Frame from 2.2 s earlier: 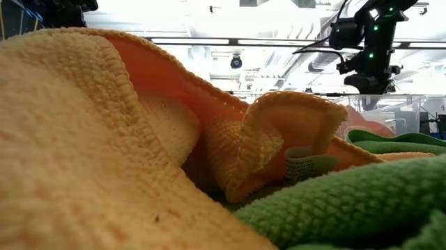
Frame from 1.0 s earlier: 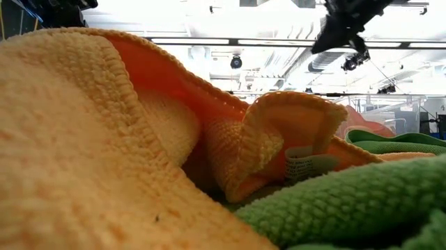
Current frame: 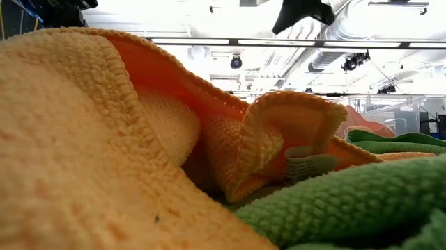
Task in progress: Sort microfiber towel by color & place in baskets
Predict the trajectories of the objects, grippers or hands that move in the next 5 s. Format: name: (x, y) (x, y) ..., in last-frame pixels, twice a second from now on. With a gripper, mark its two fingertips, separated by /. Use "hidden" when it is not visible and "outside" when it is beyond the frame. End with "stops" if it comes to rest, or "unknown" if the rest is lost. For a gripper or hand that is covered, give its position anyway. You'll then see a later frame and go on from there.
orange microfiber towel: hidden hidden hidden hidden hidden hidden hidden (290, 75) (308, 58) (351, 45) (373, 59)
robot's left gripper: (101, 51)/(101, 51) (96, 54)/(96, 54) (95, 55)/(95, 55) (94, 53)/(94, 53) (94, 53)/(94, 53) (94, 53)/(94, 53) (94, 53)/(94, 53) (97, 58)/(97, 58) (138, 53)/(138, 53) (186, 36)/(186, 36) (211, 29)/(211, 29)
robot's right gripper: (274, 33)/(274, 33) (233, 67)/(233, 67) (223, 104)/(227, 105) (208, 106)/(220, 110) (211, 126)/(214, 127) (213, 91)/(213, 91) (245, 16)/(245, 16) outside outside outside outside

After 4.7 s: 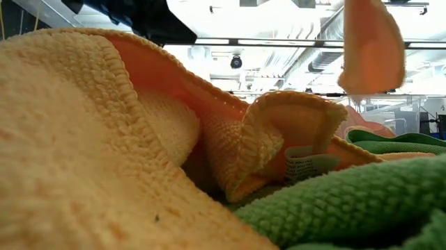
orange microfiber towel: (371, 42) (374, 70) (377, 99) (379, 106) (379, 113) (379, 116) stops
robot's left gripper: (195, 39)/(195, 39) (221, 22)/(221, 22) (223, 16)/(223, 16) (223, 12)/(223, 12) (214, 32)/(214, 32) (212, 50)/(212, 50) (211, 55)/(211, 55) (211, 55)/(211, 55) (213, 53)/(213, 52) (217, 40)/(221, 36) (217, 87)/(221, 84)
robot's right gripper: outside (365, 5)/(365, 5) (370, 61)/(370, 61) (360, 80)/(360, 80) (356, 106)/(356, 106) (356, 122)/(356, 122) (358, 108)/(360, 107) (353, 79)/(356, 82) (347, 47)/(347, 47) (329, 45)/(329, 45) (324, 52)/(324, 52)

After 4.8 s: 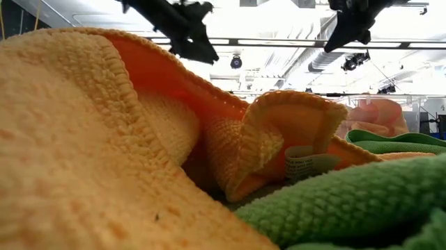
robot's left gripper: (214, 63)/(217, 60) (224, 108)/(225, 108) (226, 129)/(224, 131) (220, 132)/(219, 132) (221, 139)/(221, 139) (216, 154)/(215, 154) (221, 149)/(221, 150) (224, 147)/(223, 149) (217, 154)/(216, 156) (215, 156)/(215, 157) (221, 140)/(221, 140)

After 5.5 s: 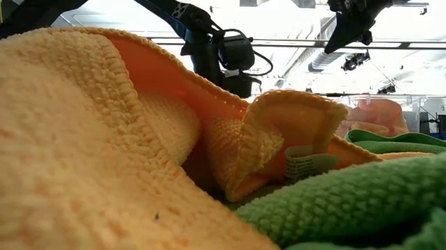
green microfiber towel: hidden hidden hidden hidden hidden (206, 60) (186, 54) (158, 54) (128, 60) hidden hidden
robot's left gripper: (223, 140)/(223, 140) (227, 139)/(227, 140) (226, 139)/(227, 140) (224, 139)/(224, 139) (220, 63)/(220, 63) outside outside outside outside (109, 42)/(109, 42) (110, 84)/(110, 84)
robot's right gripper: (326, 52)/(326, 52) (326, 52)/(326, 52) (326, 52)/(326, 52) (326, 52)/(326, 52) (326, 53)/(326, 53) (326, 53)/(326, 53) (326, 53)/(326, 53) (326, 53)/(326, 53) (326, 53)/(326, 53) (326, 53)/(326, 53) (309, 30)/(309, 30)

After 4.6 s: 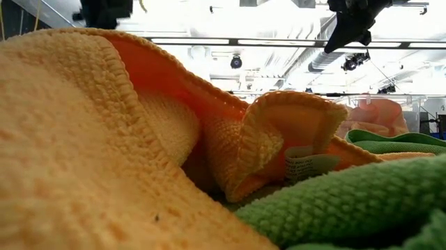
robot's left gripper: (111, 53)/(111, 53) (108, 86)/(108, 86) (109, 105)/(109, 105) (112, 122)/(112, 122) (111, 107)/(111, 107) (118, 69)/(120, 67) (125, 46)/(125, 46) (112, 34)/(112, 34) (95, 42)/(95, 42) (85, 39)/(85, 39) (79, 34)/(79, 34)
robot's right gripper: (325, 51)/(325, 51) (304, 26)/(304, 26) (269, 22)/(269, 22) (257, 27)/(257, 27) (255, 35)/(255, 35) (259, 40)/(259, 40) (268, 31)/(268, 31) outside outside outside (383, 102)/(382, 103)

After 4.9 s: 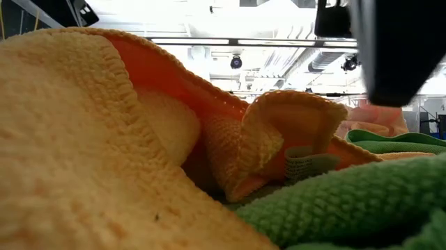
orange towel with white tag: (139, 142) (139, 142) (141, 143) (140, 139) (150, 131) (182, 132) (212, 122) (235, 95) (259, 69) (307, 47) (346, 38)
rumpled green microfiber towel: (341, 205) (341, 205) (342, 205) (339, 202) (326, 192) (310, 180) (292, 172) (272, 171) (252, 170) (244, 170) (244, 170)
robot's left gripper: (79, 34)/(79, 34) (80, 34)/(80, 34) (80, 34)/(80, 34) (80, 34)/(80, 34) (80, 34)/(80, 34) (80, 34)/(80, 34) (80, 34)/(80, 34) (80, 34)/(80, 34) (81, 34)/(81, 34) (87, 36)/(87, 36) (109, 42)/(109, 42)
robot's right gripper: (397, 102)/(397, 102) (357, 114)/(346, 120) (363, 170)/(345, 162) (339, 188)/(333, 180) (277, 36)/(277, 36) outside outside outside outside outside outside

